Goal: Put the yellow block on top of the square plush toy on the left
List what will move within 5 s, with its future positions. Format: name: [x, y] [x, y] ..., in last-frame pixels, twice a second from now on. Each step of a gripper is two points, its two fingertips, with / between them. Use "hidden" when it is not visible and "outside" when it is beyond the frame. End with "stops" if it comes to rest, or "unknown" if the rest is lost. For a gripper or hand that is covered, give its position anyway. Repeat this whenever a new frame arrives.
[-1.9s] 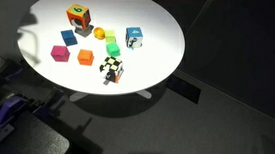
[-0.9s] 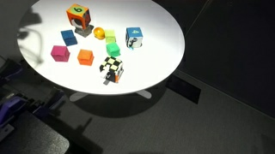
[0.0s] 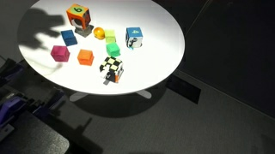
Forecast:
black robot gripper: outside outside outside outside outside outside outside outside outside [103, 15]/[92, 2] [105, 21]/[95, 9]

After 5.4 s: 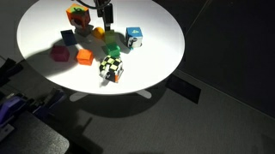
yellow-green block: [110, 36] [110, 36] [110, 36] [110, 36] [110, 36] [110, 36] [110, 36] [110, 36] [111, 37] [112, 36] [114, 29]
black robot gripper: [108, 30]/[100, 16] [110, 27]/[104, 14] [113, 24]/[107, 12] [113, 27]/[107, 16] [113, 32]/[109, 21] [113, 35]/[109, 24] [113, 37]/[109, 26] [112, 38]/[109, 28] [112, 38]/[110, 29] [113, 36]/[111, 29] [115, 29]/[113, 22]

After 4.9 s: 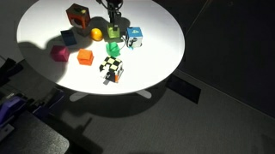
yellow-green block: [113, 31] [114, 20] [109, 10] [103, 3] [94, 0] [86, 0] [80, 1] [77, 2] [76, 3] stops
yellow-orange ball: [96, 35] [94, 36] stops
black robot gripper: [115, 30]/[113, 24] [115, 19]/[112, 13] [112, 9]/[107, 4] [109, 3]/[104, 0] outside outside outside outside outside outside outside

